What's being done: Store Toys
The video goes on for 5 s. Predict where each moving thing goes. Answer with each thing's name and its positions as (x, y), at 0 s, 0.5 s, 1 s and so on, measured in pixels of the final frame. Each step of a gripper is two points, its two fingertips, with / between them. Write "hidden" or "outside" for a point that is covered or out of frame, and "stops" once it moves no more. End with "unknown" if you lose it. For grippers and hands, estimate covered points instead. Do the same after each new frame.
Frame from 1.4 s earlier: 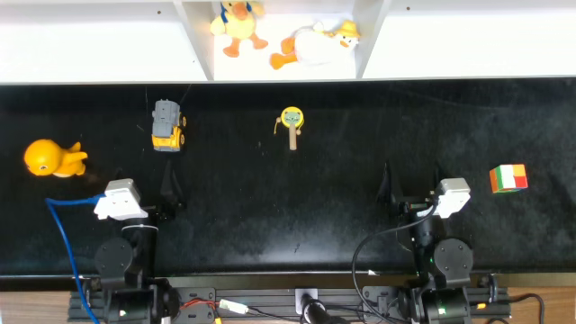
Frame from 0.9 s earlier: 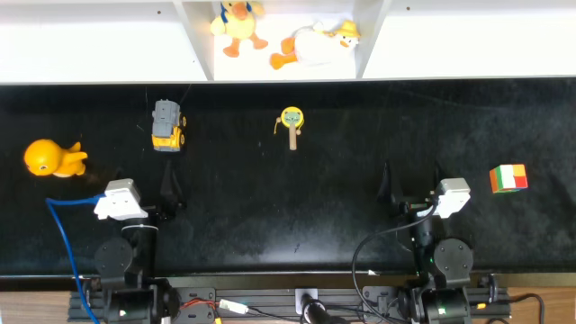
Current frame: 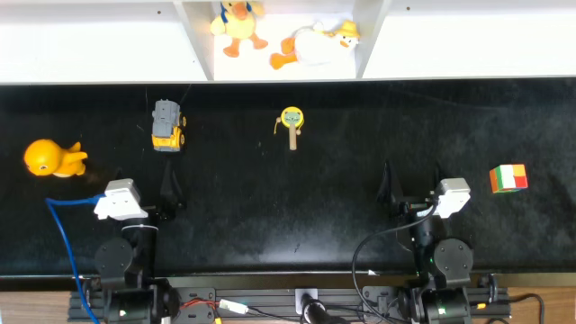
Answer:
yellow rubber duck: (55, 158) (55, 158) (55, 158) (55, 158) (55, 158) (55, 158) (55, 158) (57, 158) (49, 142) (37, 123) (34, 93)
robot's left gripper: (122, 170)/(167, 164) (123, 171)/(168, 165) (65, 175)/(122, 158) outside/(23, 118) outside/(18, 156) (9, 175)/(59, 159) (8, 180)/(57, 166) (30, 172)/(63, 165) (38, 168)/(54, 165) (27, 154)/(31, 153) (23, 98)/(27, 97)

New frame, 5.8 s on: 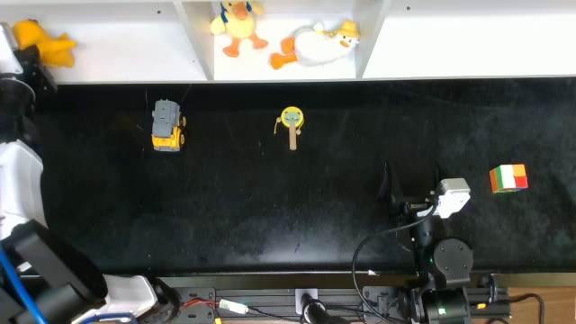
yellow rubber duck: (43, 45) (53, 41) stops
grey and yellow toy truck: (167, 126) (167, 126) (167, 126) (167, 126) (167, 126) (167, 126) (167, 126) (167, 126) (166, 126) (164, 129) (155, 116)
robot's left gripper: (30, 51)/(33, 50) (37, 43)/(40, 43) (27, 46)/(59, 40) (23, 52)/(69, 42) (21, 96)/(72, 81) (107, 141)/(153, 137) (128, 138)/(171, 138) (141, 135)/(181, 135) (148, 137)/(175, 137) (149, 136)/(174, 135) (140, 135)/(166, 133)

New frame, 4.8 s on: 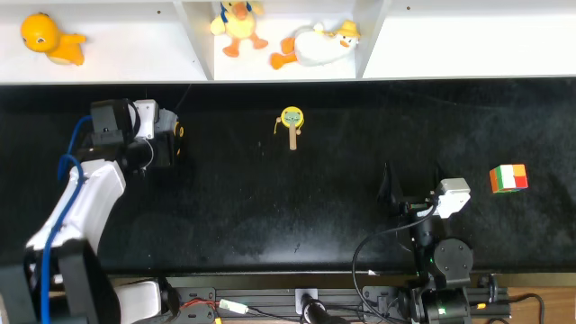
grey and yellow toy truck: (164, 134) (141, 89) (141, 57) (144, 52) (148, 48) stops
robot's left gripper: (149, 147)/(174, 145) (126, 100)/(154, 98) (126, 71)/(153, 69) (134, 63)/(160, 61) (124, 64)/(165, 60) (127, 77)/(171, 73) (122, 167)/(176, 161) (112, 208)/(166, 201) (100, 194)/(151, 179) (98, 178)/(140, 159) (104, 179)/(145, 162)

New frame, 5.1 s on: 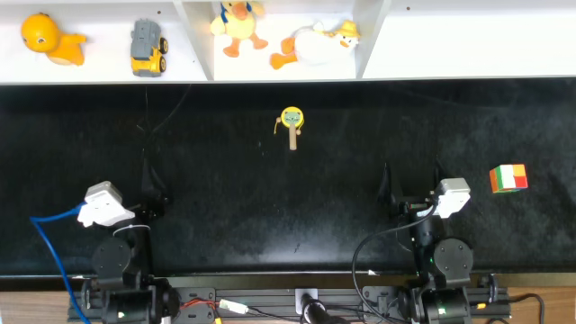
robot's right gripper: (389, 162)/(436, 160) (389, 162)/(435, 160) (389, 162)/(436, 160) (389, 162)/(436, 160) (389, 162)/(435, 160) (389, 163)/(436, 160) (383, 167)/(430, 161) (363, 142)/(414, 121) (289, 164)/(331, 138) (277, 164)/(320, 156) (279, 153)/(317, 151)

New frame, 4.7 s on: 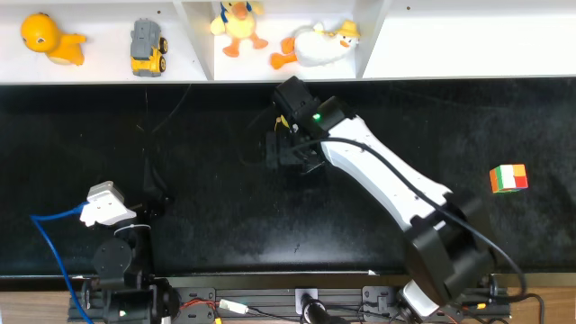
yellow rattle drum: (291, 125) (291, 125) (291, 125) (290, 125) (290, 132) (312, 136) (359, 115) (403, 87) (425, 59) (417, 41) (405, 42)
robot's right gripper: (274, 160)/(317, 155) (280, 148)/(315, 146) (285, 148)/(308, 145) (290, 146)/(302, 145) (292, 144)/(298, 143) (314, 166)/(320, 165) (392, 150)/(399, 151) (422, 133)/(428, 134) (417, 85)/(424, 85) (412, 60)/(418, 60) (403, 61)/(418, 60)

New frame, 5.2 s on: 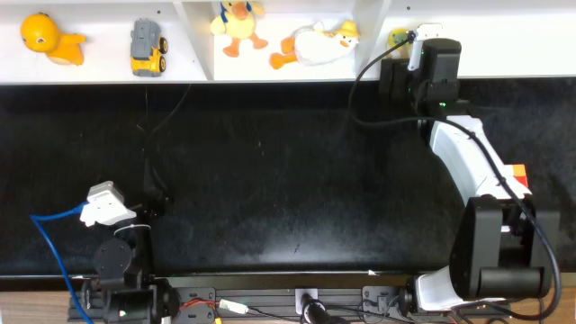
Rubik's cube: (508, 178) (508, 178) hidden (508, 178) (508, 178) (508, 178) (508, 178) (508, 177) (508, 181) (545, 129) hidden
robot's right gripper: (389, 66)/(433, 62) (427, 92)/(479, 106) (463, 117)/(502, 153) (518, 167)/(532, 214) (519, 167)/(534, 209) (507, 159)/(525, 198) (497, 163)/(515, 200) (502, 171)/(514, 195) (502, 179)/(514, 197) (541, 120)/(558, 140) (544, 66)/(569, 78)

